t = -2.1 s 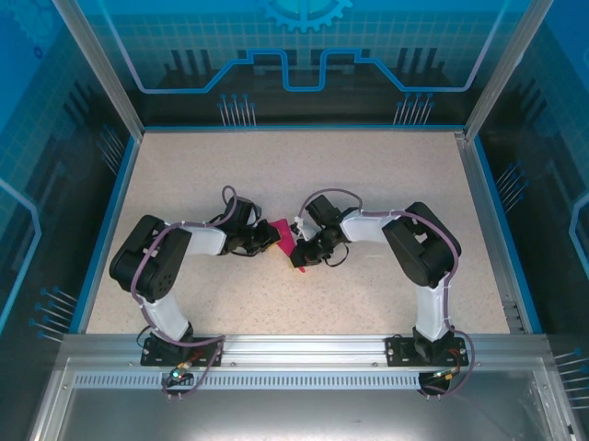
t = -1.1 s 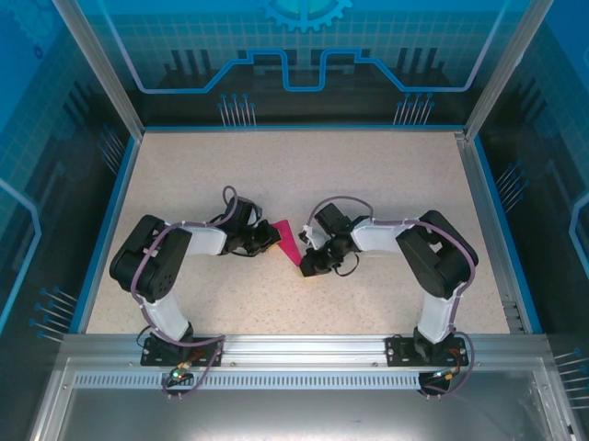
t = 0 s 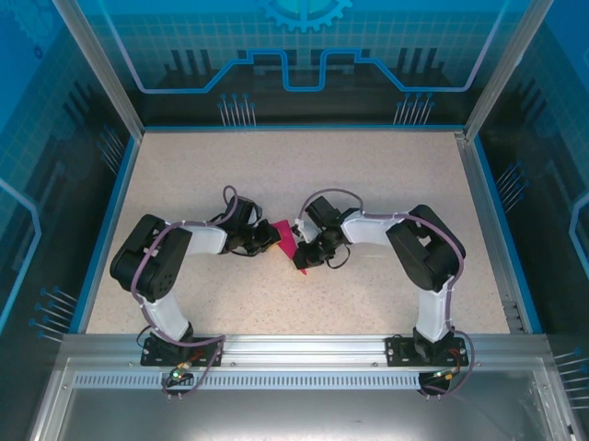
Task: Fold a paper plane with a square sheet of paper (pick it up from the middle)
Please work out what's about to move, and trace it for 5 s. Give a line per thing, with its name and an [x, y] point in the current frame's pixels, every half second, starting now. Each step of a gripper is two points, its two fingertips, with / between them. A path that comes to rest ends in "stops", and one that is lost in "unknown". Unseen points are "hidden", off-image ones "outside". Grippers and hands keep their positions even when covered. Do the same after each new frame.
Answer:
robot's left gripper: [277, 242]/[279, 240] [277, 242]/[279, 240] [277, 242]/[279, 240] [277, 242]/[279, 240] [277, 241]/[280, 239] [288, 246]/[291, 244] [291, 255]/[293, 253] [286, 251]/[289, 250] [280, 244]/[282, 242] [277, 239]/[279, 237] [274, 235]/[276, 233]
robot's right gripper: [296, 268]/[297, 268] [305, 278]/[306, 277] [288, 254]/[289, 254] [291, 260]/[293, 260] [300, 269]/[301, 269] stops

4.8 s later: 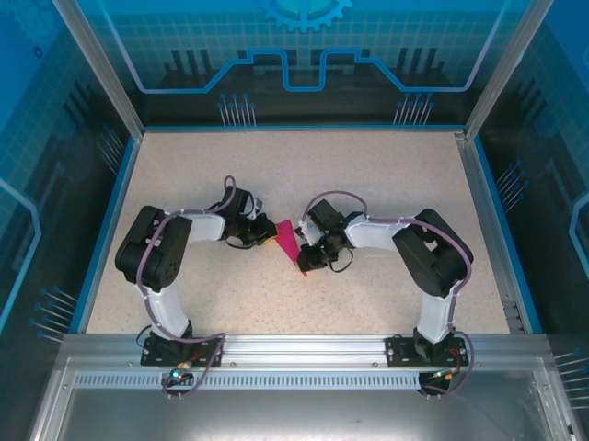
pink folded paper plane: [286, 240] [286, 240] [286, 240] [286, 240] [287, 240] [287, 240] [288, 241] [288, 241] [298, 236] [311, 229] [322, 226]
robot's left gripper: [274, 236]/[276, 234] [265, 227]/[267, 226] [258, 222]/[260, 221] [255, 222]/[260, 219] [250, 234]/[265, 227] [273, 232]/[296, 228] [276, 237]/[293, 237] [277, 239]/[286, 239] [281, 239]/[281, 239] [299, 208]/[299, 208] [309, 222]/[310, 222]
robot's right gripper: [301, 270]/[302, 270] [301, 270]/[302, 270] [301, 270]/[302, 270] [300, 270]/[302, 270] [306, 224]/[325, 220] [348, 226]/[375, 228] [352, 223]/[379, 227] [353, 225]/[380, 230] [353, 225]/[380, 230] [356, 222]/[383, 228] [351, 221]/[373, 226]

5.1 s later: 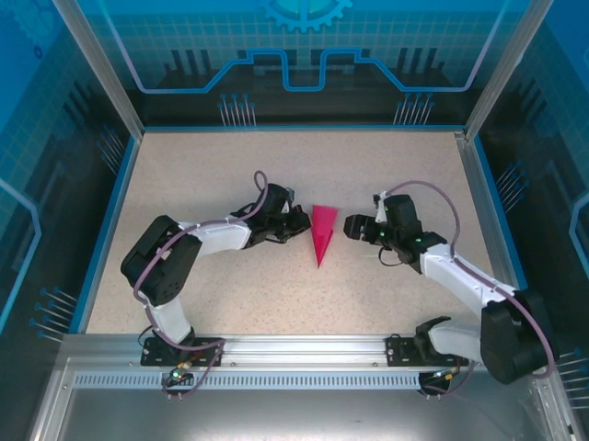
pink folded paper plane: [323, 229] [308, 242] stops
robot's left gripper: [309, 224]/[309, 224] [293, 242]/[294, 241] [294, 238]/[295, 238] [294, 238]/[295, 238] [291, 242]/[291, 242] [291, 244]/[291, 243] [291, 244]/[292, 243] [291, 244]/[292, 243] [275, 241]/[283, 235] [241, 248]/[259, 236] [238, 250]/[259, 236]
robot's right gripper: [348, 224]/[368, 227] [311, 234]/[323, 234] [304, 240]/[319, 240] [302, 245]/[318, 245] [302, 249]/[322, 250] [302, 249]/[322, 249] [301, 253]/[317, 253] [297, 256]/[313, 256] [307, 255]/[315, 256] stops

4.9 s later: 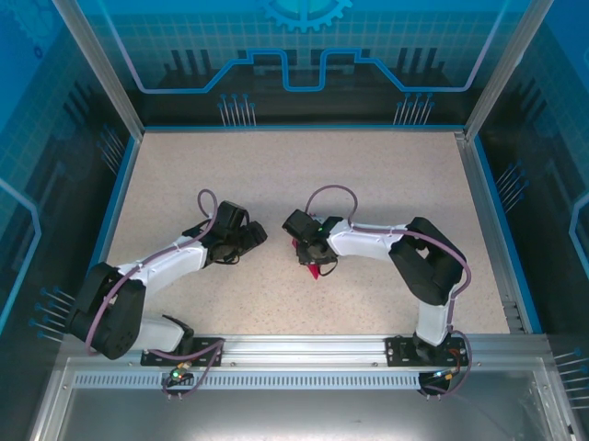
pink folded paper plane: [306, 244] [307, 244] [306, 240] [302, 222] [295, 198] stops
robot's left gripper: [238, 249]/[259, 236] [238, 251]/[260, 238] [238, 252]/[260, 238] [230, 253]/[256, 237] [225, 257]/[252, 242] [224, 259]/[252, 244] [219, 255]/[248, 241] [186, 222]/[218, 210] [166, 235]/[197, 224] [184, 214]/[215, 211] [195, 212]/[224, 212]
robot's right gripper: [307, 256]/[317, 256] [308, 252]/[318, 251] [313, 249]/[314, 249] [303, 218]/[303, 218] [299, 206]/[299, 206] [299, 208]/[301, 208] [295, 189]/[310, 187] [372, 176]/[409, 180] [406, 216]/[440, 222] [389, 203]/[421, 202] [383, 206]/[414, 204]

